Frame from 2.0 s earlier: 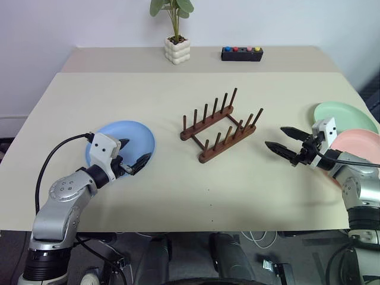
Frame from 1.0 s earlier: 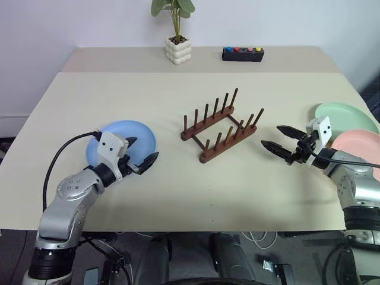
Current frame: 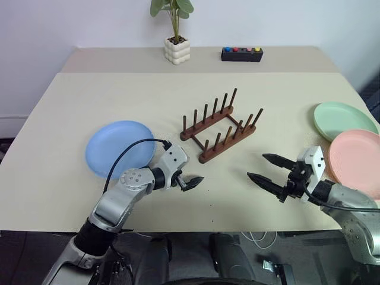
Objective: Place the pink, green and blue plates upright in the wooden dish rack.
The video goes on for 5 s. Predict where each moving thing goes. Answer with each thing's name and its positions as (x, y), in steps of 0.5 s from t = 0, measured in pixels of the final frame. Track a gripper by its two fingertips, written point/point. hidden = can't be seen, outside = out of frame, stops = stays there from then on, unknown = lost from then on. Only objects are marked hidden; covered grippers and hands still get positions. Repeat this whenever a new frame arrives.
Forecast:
wooden dish rack: (220, 129) (224, 129) (225, 127) (242, 149) (251, 148) (251, 148) (251, 148) (252, 138) (251, 133) stops
left gripper: (185, 163)/(204, 178) (193, 157)/(212, 169) (204, 151)/(213, 156) (209, 164)/(214, 175) (216, 158)/(220, 170) (205, 159)/(208, 176) (218, 176)/(220, 179) (220, 159)/(223, 161) (219, 155)/(221, 157) (218, 161)/(220, 163) (221, 165)/(223, 168)
right gripper: (262, 155)/(247, 173) (256, 156)/(240, 175) (260, 159)/(241, 176) (279, 170)/(259, 187) (286, 175)/(264, 191) (294, 187)/(282, 195) (282, 179)/(280, 180) (280, 164)/(278, 166) (281, 154)/(279, 156) (322, 150)/(309, 157) (329, 161)/(319, 167)

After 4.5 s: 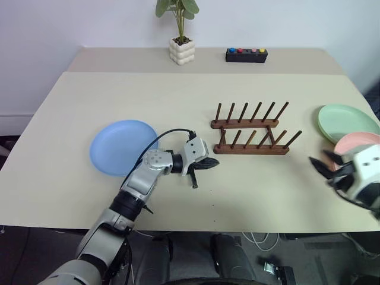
pink plate: (368, 167) (368, 169) (367, 171) (366, 169) (342, 36) (317, 65) (296, 90) (298, 94) (302, 107) (299, 113) (293, 112)
left gripper: (218, 161)/(220, 163) (221, 165)/(223, 168) (224, 169)/(226, 172) (227, 173)/(228, 175) (228, 171)/(229, 173) (223, 168)/(225, 171) (220, 166)/(221, 169) stops
right gripper: (322, 150)/(309, 157) (329, 161)/(319, 167) (335, 172)/(329, 177) (338, 179)/(336, 183) (321, 68)/(312, 72) (316, 82)/(308, 85) (310, 96)/(303, 97) (317, 96)/(309, 96) (324, 95)/(315, 95) (357, 64)/(351, 64) (354, 115)/(351, 118)

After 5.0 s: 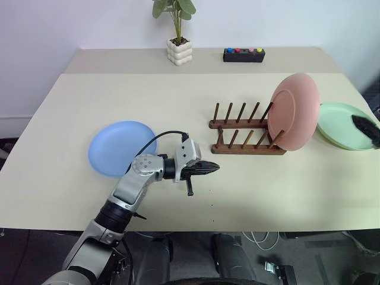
green plate: (348, 126) (351, 126) (355, 125) (350, 107) (301, 20) (273, 59) (268, 84) (267, 94) (266, 111) stops
left gripper: (218, 166)/(220, 168) (220, 164)/(221, 166) (221, 162)/(222, 165) (220, 161)/(221, 163) (213, 153)/(214, 155) stops
right gripper: (354, 115)/(351, 118) (346, 122)/(341, 128) (337, 130)/(330, 138) (333, 120)/(327, 125) (300, 49)/(286, 55) (284, 69)/(273, 71) (284, 83)/(274, 83) (284, 89)/(274, 88) (286, 89)/(272, 88) (290, 81)/(275, 83) (295, 64)/(279, 72)

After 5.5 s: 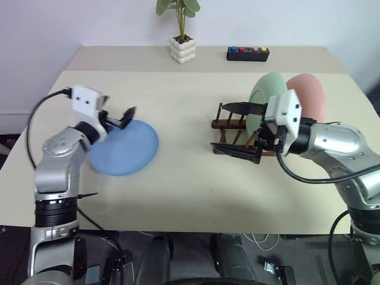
blue plate: (124, 147) (124, 147) (141, 128) (163, 104) (184, 81) (188, 82) (190, 73) (205, 60) (229, 65) (238, 75) (241, 83)
left gripper: (109, 96)/(135, 107) (90, 154)/(104, 145) (111, 125)/(120, 121) (129, 92)/(136, 89) (147, 59)/(153, 58) (148, 49)/(159, 49) (113, 29)/(139, 28) (96, 49)/(127, 52) (162, 122)/(181, 140) (178, 138)/(195, 159) (180, 138)/(197, 159)
right gripper: (221, 106)/(210, 144) (205, 117)/(199, 153) (199, 113)/(194, 149) (192, 108)/(189, 142) (185, 103)/(183, 136) (185, 118)/(188, 125) (188, 108)/(188, 114) (203, 89)/(200, 92) (235, 73)/(227, 73) (245, 74)/(236, 73) (249, 79)/(240, 78)

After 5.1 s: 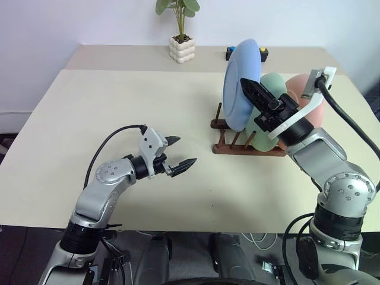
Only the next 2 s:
blue plate: (242, 85) (235, 111) stops
left gripper: (180, 138)/(197, 159) (180, 138)/(197, 159) (176, 137)/(193, 156) (171, 135)/(188, 153) (166, 134)/(183, 150)
right gripper: (249, 80)/(240, 79) (245, 81)/(235, 80) (278, 103)/(260, 103) (312, 129)/(290, 132) (347, 156)/(321, 162)

